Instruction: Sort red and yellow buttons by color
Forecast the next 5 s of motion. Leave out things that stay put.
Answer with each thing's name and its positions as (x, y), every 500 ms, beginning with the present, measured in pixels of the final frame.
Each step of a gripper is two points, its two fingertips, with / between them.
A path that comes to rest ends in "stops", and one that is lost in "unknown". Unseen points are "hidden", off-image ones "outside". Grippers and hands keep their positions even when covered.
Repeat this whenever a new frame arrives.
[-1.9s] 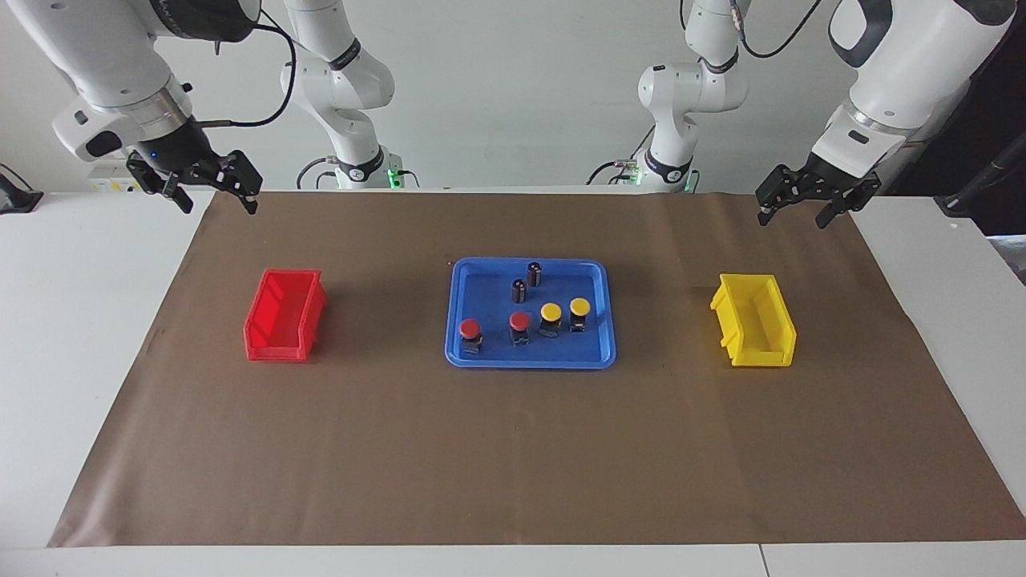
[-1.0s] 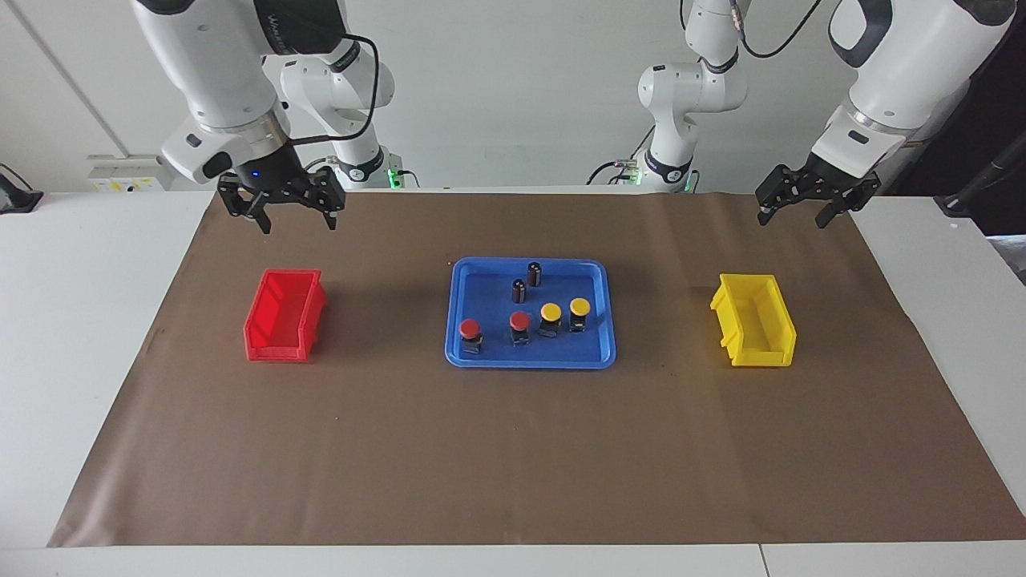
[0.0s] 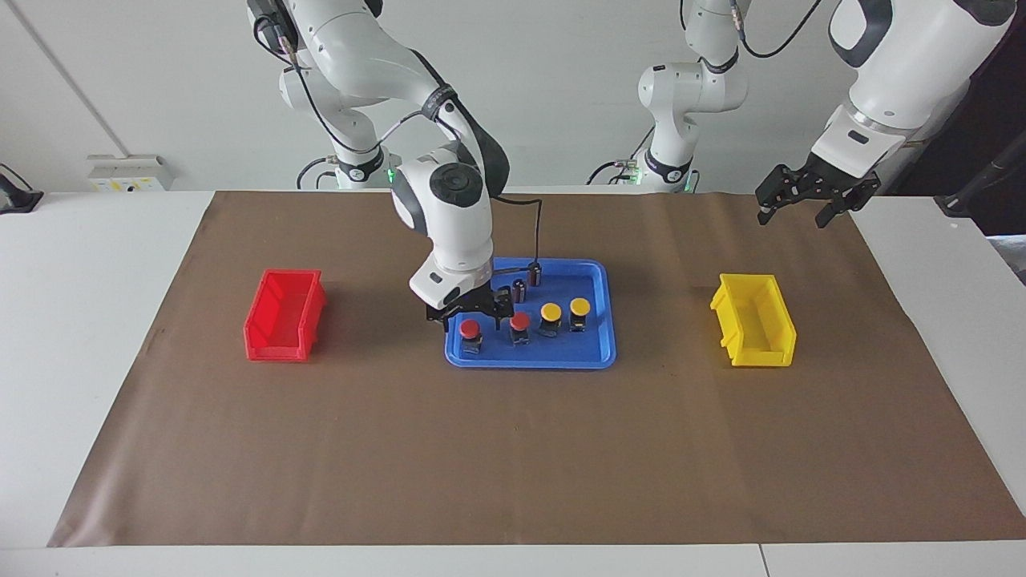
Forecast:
red push button: (470, 335) (470, 335) (462, 330) (349, 290) (267, 282) (281, 292) (286, 298) stops
yellow push button: (579, 314) (579, 314) (579, 314) (579, 314) (579, 314) (579, 314) (579, 314) (579, 313) (603, 300) (711, 300) (764, 307)
robot's left gripper: (765, 220)/(819, 223) (765, 220)/(819, 222) (753, 239)/(806, 239) (585, 287)/(628, 284) (573, 307)/(609, 304) (568, 308)/(604, 305) (569, 311)/(605, 308) (568, 311)/(599, 308) (582, 299)/(600, 295) (750, 284)/(772, 284) (766, 306)/(785, 307)
robot's right gripper: (448, 329)/(495, 328) (452, 331)/(489, 329) (453, 326)/(474, 326) (314, 268)/(338, 264) (252, 280)/(274, 276) (268, 290)/(288, 286) (274, 295)/(294, 291) (253, 288)/(297, 279) (298, 287)/(350, 277) (425, 301)/(478, 297) (492, 340)/(538, 340)

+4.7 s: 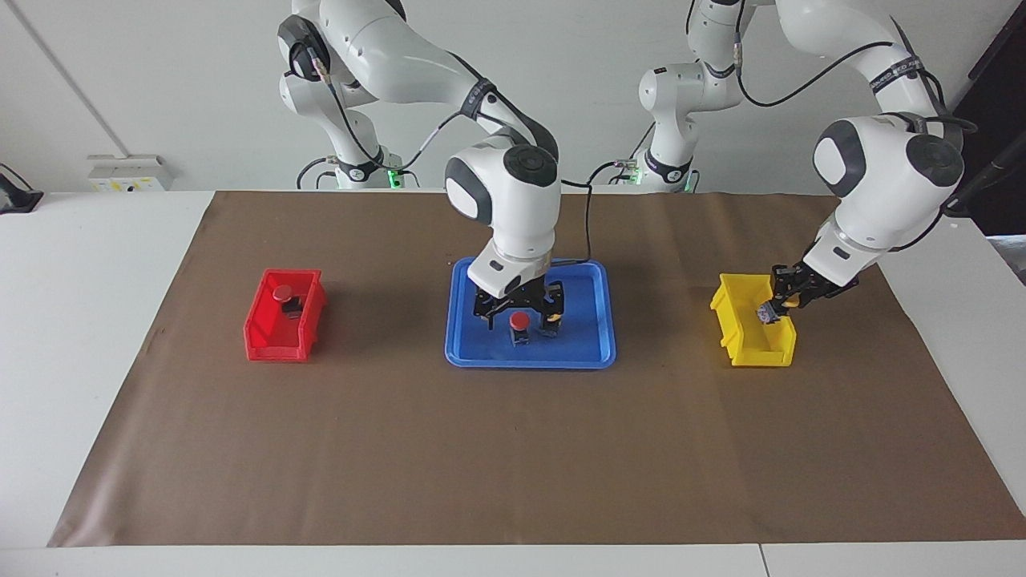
red push button: (519, 327) (519, 327) (519, 327) (518, 327) (490, 322) (325, 299) (265, 306) (276, 318) (281, 323) stops
yellow push button: (774, 309) (755, 305) stops
yellow push button: (550, 319) (550, 319) (550, 319) (550, 319) (550, 319) (550, 319) (550, 319) (550, 319) (576, 317) (682, 311) (776, 315)
robot's left gripper: (778, 303)/(799, 304) (755, 301)/(774, 302) (746, 301)/(775, 303) (781, 269)/(829, 272) (768, 274)/(821, 276) (586, 316)/(631, 312) (526, 313)/(567, 307) (533, 319)/(572, 312) (548, 318)/(567, 315) (687, 298)/(708, 295) (778, 313)/(797, 307)
robot's right gripper: (491, 327)/(540, 326) (492, 339)/(535, 339) (492, 335)/(532, 334) (500, 329)/(536, 329) (497, 331)/(516, 331) (305, 286)/(327, 283) (254, 313)/(274, 308) (266, 327)/(285, 322) (251, 324)/(291, 313) (219, 281)/(274, 267) (173, 216)/(237, 213)

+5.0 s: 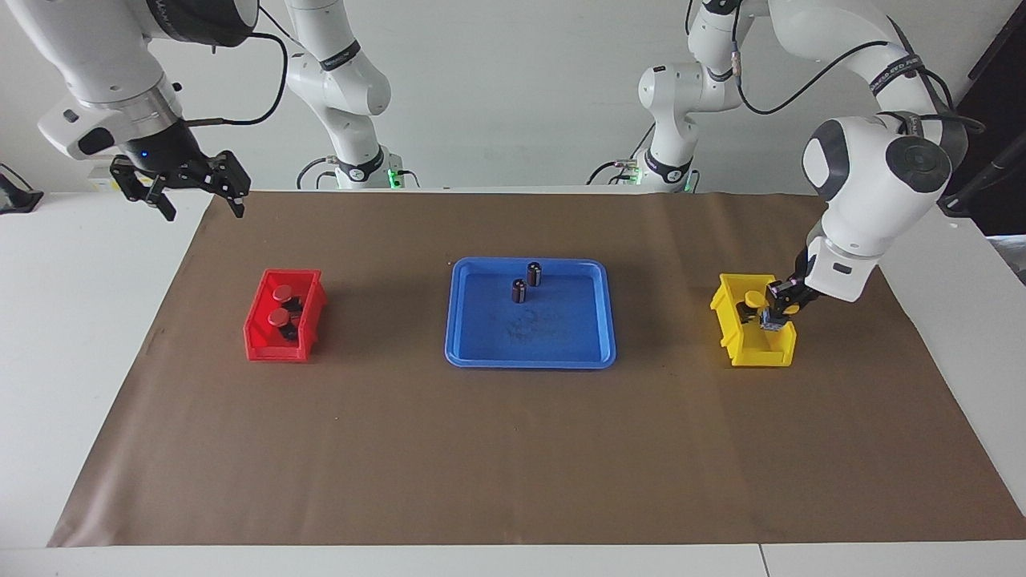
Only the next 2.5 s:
yellow push button: (778, 316) (780, 327) (766, 329) stops
robot's left gripper: (779, 314)/(798, 308) (783, 326)/(801, 320) (765, 329)/(782, 323) (756, 332)/(773, 326) (763, 326)/(798, 314) (773, 274)/(826, 270)

